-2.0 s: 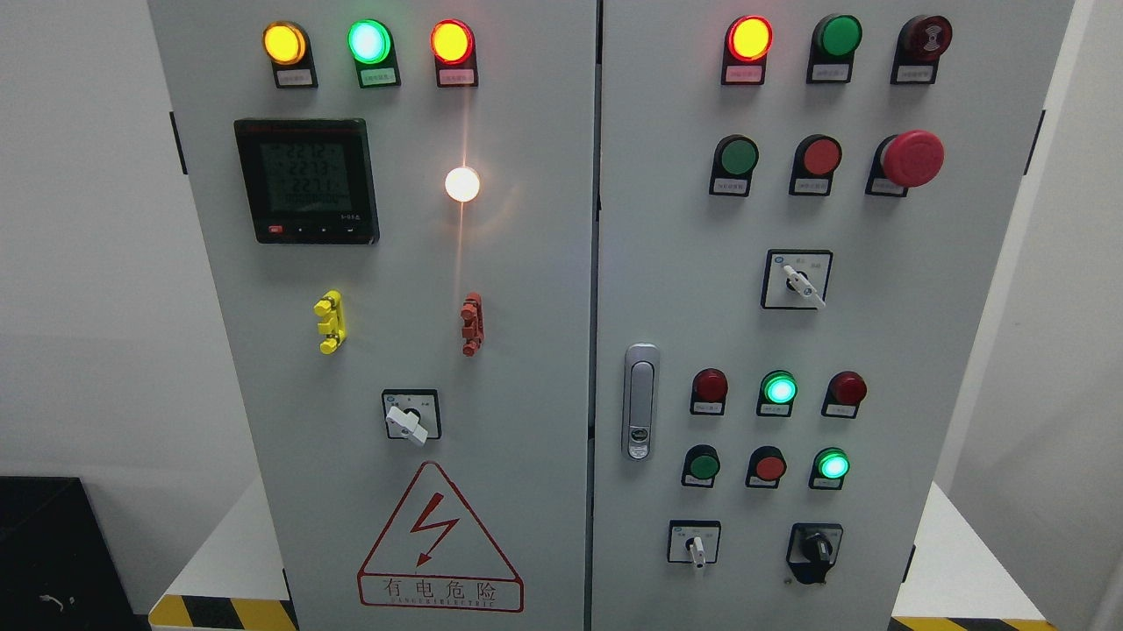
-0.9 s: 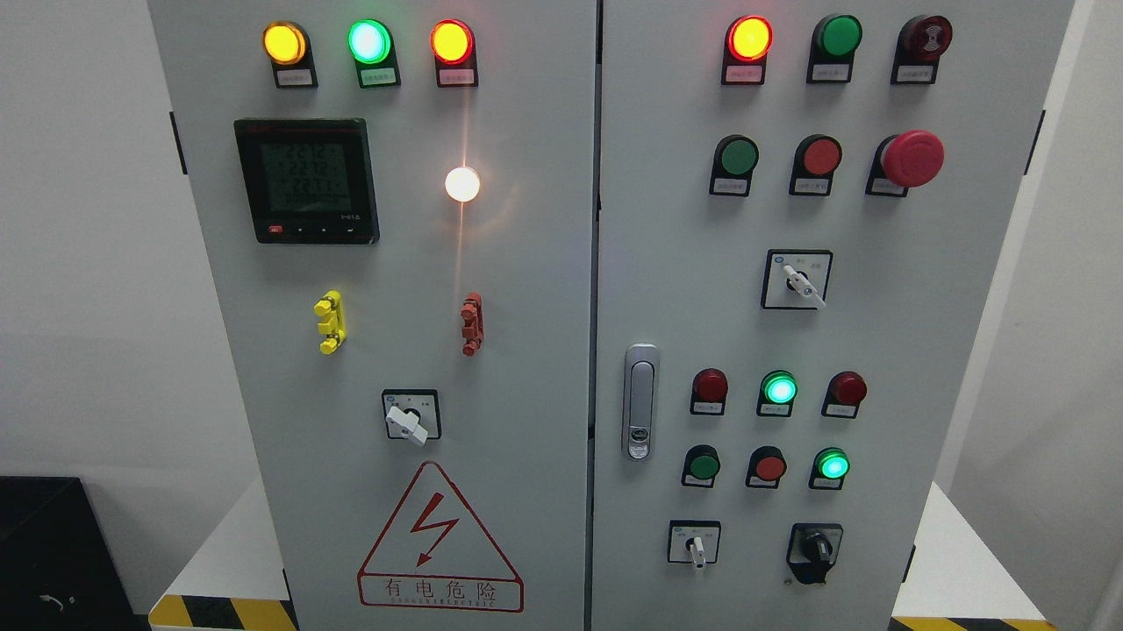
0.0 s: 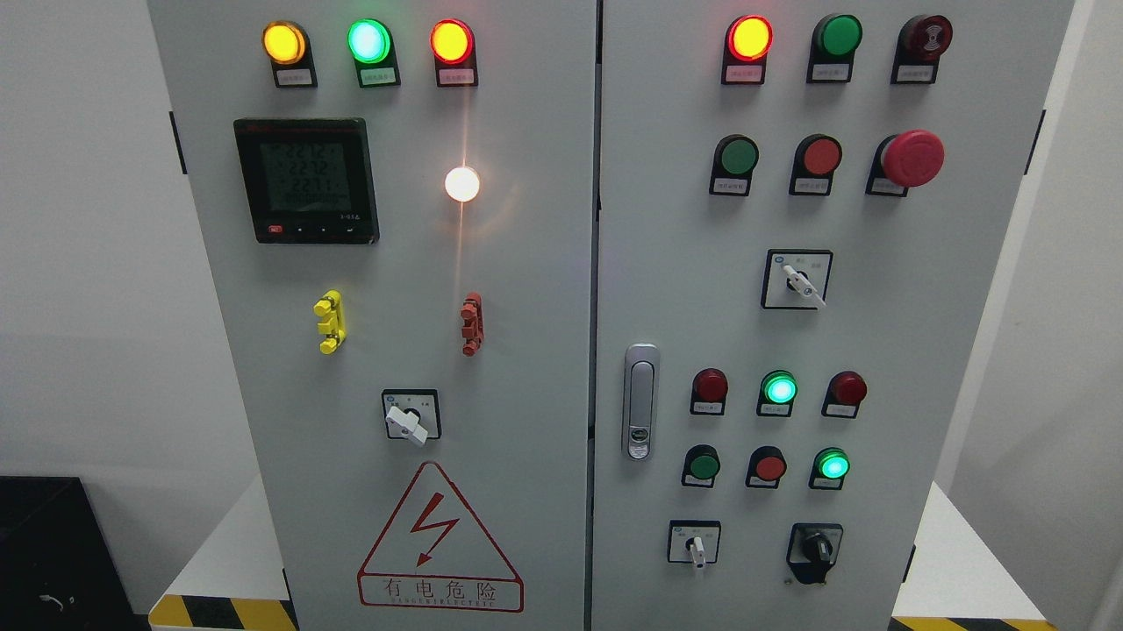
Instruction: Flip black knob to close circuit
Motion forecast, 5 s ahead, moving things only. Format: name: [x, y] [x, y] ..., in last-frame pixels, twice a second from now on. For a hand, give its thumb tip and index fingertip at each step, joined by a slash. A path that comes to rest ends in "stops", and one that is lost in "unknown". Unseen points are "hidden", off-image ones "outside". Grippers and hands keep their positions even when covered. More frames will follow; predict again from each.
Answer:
right robot hand: outside outside outside outside outside outside outside [762, 626]/[828, 619] [771, 610]/[838, 603] [782, 589]/[850, 584] [791, 571]/[860, 566]

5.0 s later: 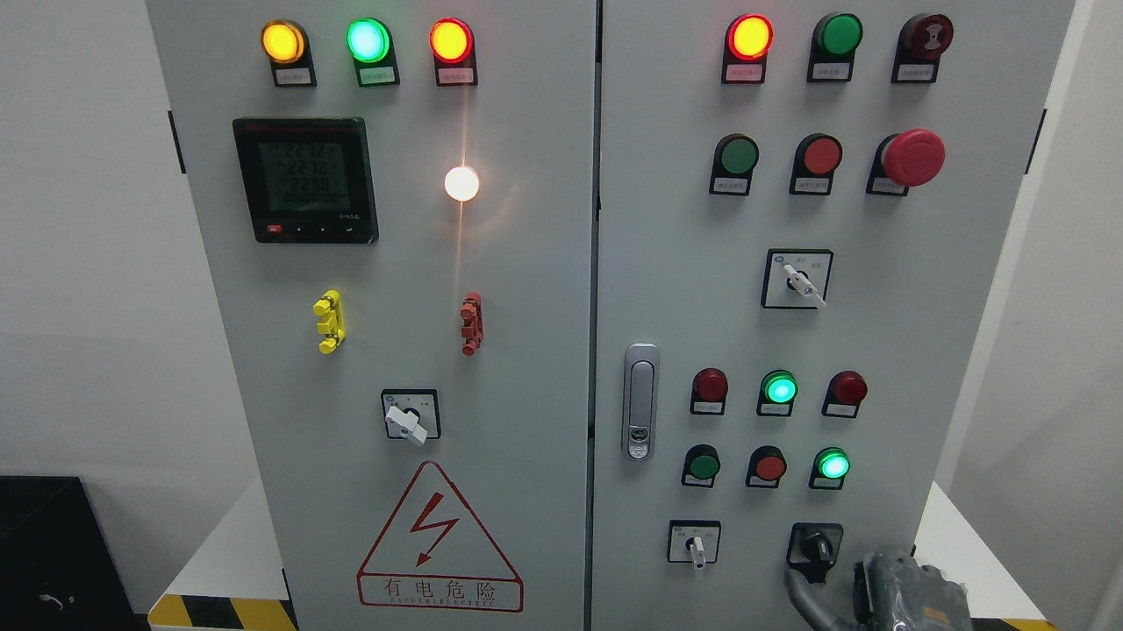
right robot hand: [791, 571]/[860, 566] [794, 569]/[862, 565] [798, 564]/[867, 561] [798, 564]/[869, 561] [799, 565]/[869, 561] [803, 568]/[872, 561] [811, 571]/[882, 562] [818, 573]/[890, 562] stops

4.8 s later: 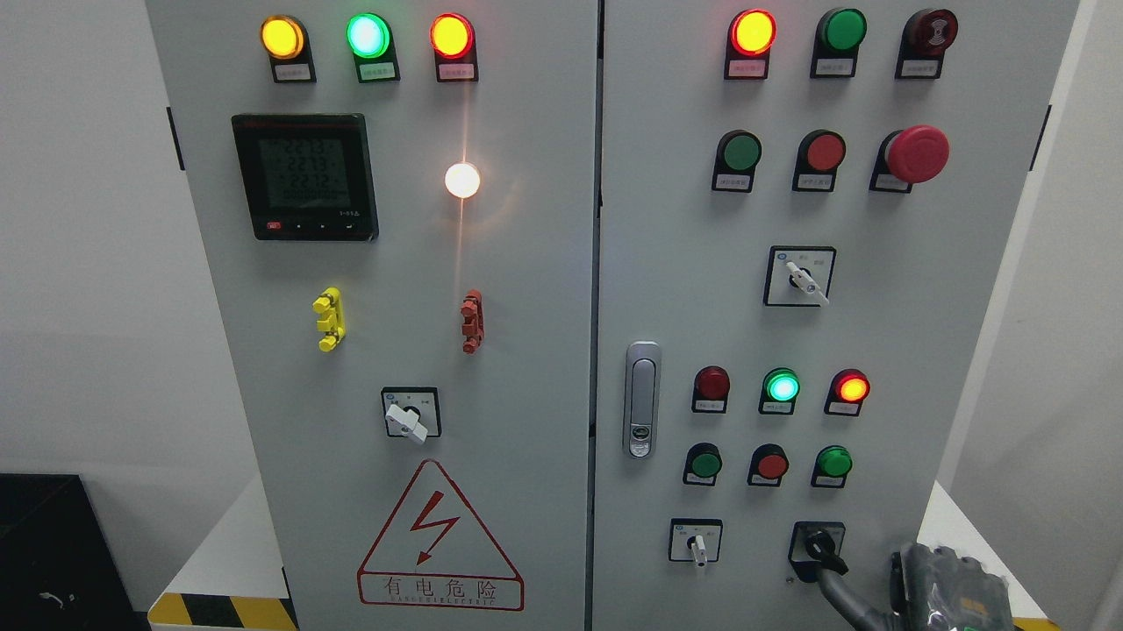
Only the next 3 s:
right robot hand: [825, 571]/[897, 557] [812, 570]/[883, 561] [802, 572]/[872, 567] [801, 586]/[873, 578] [800, 598]/[874, 587] outside [833, 627]/[862, 613]

